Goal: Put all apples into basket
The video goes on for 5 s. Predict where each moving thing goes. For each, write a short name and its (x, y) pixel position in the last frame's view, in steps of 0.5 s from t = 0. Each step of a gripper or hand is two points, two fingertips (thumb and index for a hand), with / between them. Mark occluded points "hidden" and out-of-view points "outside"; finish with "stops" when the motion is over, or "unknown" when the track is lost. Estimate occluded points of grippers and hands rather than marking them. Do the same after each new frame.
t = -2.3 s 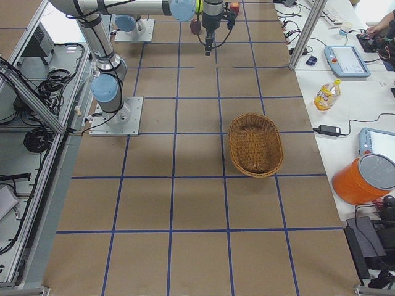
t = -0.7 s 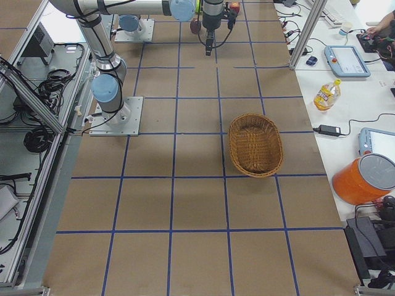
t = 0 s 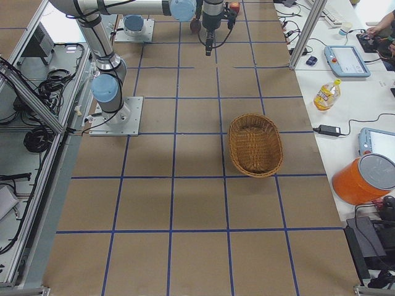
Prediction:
dark red apple: (196, 27) (196, 27) (198, 27) (204, 30) (209, 41) (215, 52) (220, 62) stops
robot's left gripper: (197, 14)/(196, 21) (195, 18)/(195, 25) (196, 19)/(197, 24) (203, 25)/(206, 31) (210, 43)/(217, 49) (215, 55)/(222, 60) (214, 45)/(223, 52) (215, 14)/(219, 21) outside/(206, 1) outside (197, 0)/(194, 6)
robot's right gripper: (210, 42)/(208, 55) (209, 42)/(208, 55) (209, 42)/(208, 55) (209, 42)/(208, 55) (209, 43)/(207, 56) (208, 45)/(207, 58) (209, 46)/(207, 58) (212, 49)/(210, 62) (220, 47)/(216, 58) stops

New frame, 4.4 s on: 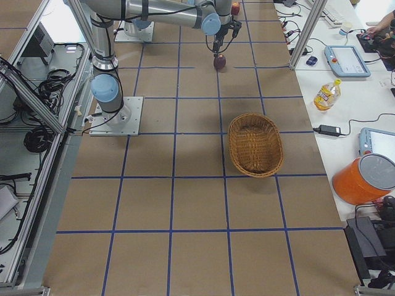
dark red apple: (220, 62) (220, 62) (220, 62) (220, 62) (220, 62) (224, 71) (232, 89) (240, 107) (247, 126) (252, 145) (254, 158)
green apple: hidden hidden hidden (204, 6) (207, 12) (209, 16) hidden hidden hidden hidden (214, 60)
robot's left gripper: outside outside/(194, 5) (198, 3)/(195, 8) (201, 2)/(199, 8) (205, 7)/(205, 13) (206, 18)/(209, 25) (209, 30)/(214, 35) (208, 50)/(215, 56) (208, 57)/(216, 63) (213, 51)/(221, 56) (215, 27)/(220, 35)
robot's right gripper: (220, 46)/(216, 56) (220, 47)/(215, 57) (220, 48)/(215, 58) (220, 52)/(215, 62) (219, 56)/(215, 65) (221, 53)/(217, 61) (231, 50)/(226, 59) (240, 82)/(236, 92) (248, 125)/(248, 136) (253, 147)/(254, 159) (253, 148)/(254, 162)

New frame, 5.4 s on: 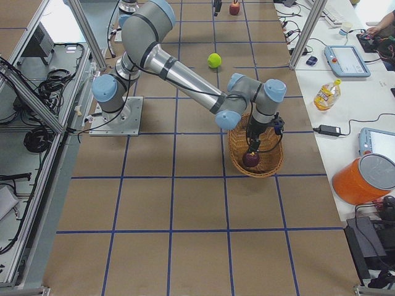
green apple: (214, 60) (214, 60) (214, 60) (214, 60) (214, 60) (214, 60) (214, 60) (215, 60) (220, 62) (228, 72) (236, 96)
robot's left gripper: (214, 7)/(215, 16) outside/(216, 1) outside/(225, 3) outside/(232, 6) (233, 3)/(231, 10) (233, 4)/(232, 9) (232, 3)/(232, 9) (227, 13)/(229, 18) (225, 27)/(228, 34) (218, 47)/(222, 53) (215, 60)/(221, 67)
robot's right gripper: (249, 138)/(250, 153) (242, 89)/(243, 103) (234, 58)/(231, 69) (229, 51)/(222, 61) (224, 53)/(216, 63) (221, 56)/(213, 65) (219, 56)/(211, 65) (218, 57)/(211, 66) (223, 56)/(216, 64) (233, 69)/(227, 78) (242, 102)/(239, 113)

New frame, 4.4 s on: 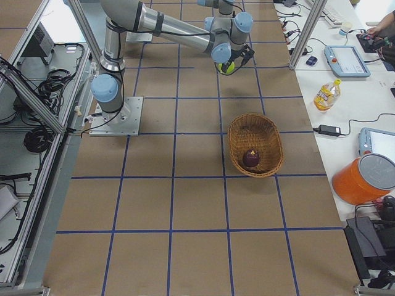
green apple: (226, 67) (234, 91) (241, 115) (248, 136) (249, 142) stops
robot's left gripper: (219, 42)/(223, 49) (216, 59)/(221, 66) (216, 55)/(222, 63) (215, 27)/(218, 36) outside/(214, 7) outside outside outside stops
robot's right gripper: (231, 64)/(225, 72) (239, 94)/(235, 105) (248, 120)/(246, 131) (252, 132)/(250, 142) (252, 135)/(250, 147) (255, 129)/(253, 142) (252, 94)/(251, 107) (240, 62)/(238, 74) (234, 55)/(231, 66) (229, 55)/(227, 66) (223, 57)/(221, 68)

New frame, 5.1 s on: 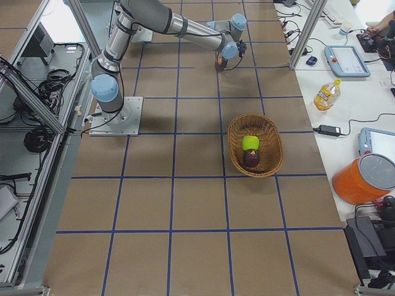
red-yellow apple: (221, 64) (226, 63) (231, 62) (239, 81) (244, 102) (247, 117) (248, 125) (248, 128) stops
person's hand: (370, 33)/(367, 30) (370, 34)/(366, 30) (370, 34)/(366, 30) (370, 34)/(366, 30) (370, 34)/(366, 30) (370, 34)/(366, 30) (370, 34)/(366, 30) (370, 34)/(366, 30) (369, 32)/(365, 28) (369, 27)/(364, 23) (369, 22)/(363, 18)
robot's right gripper: (223, 57)/(221, 68) (221, 58)/(219, 68) (230, 55)/(227, 64) (241, 74)/(239, 85) (247, 104)/(248, 116) (249, 116)/(250, 128) (248, 121)/(249, 132) (248, 118)/(249, 132) (246, 92)/(247, 107) (231, 54)/(231, 68) (214, 47)/(212, 60)

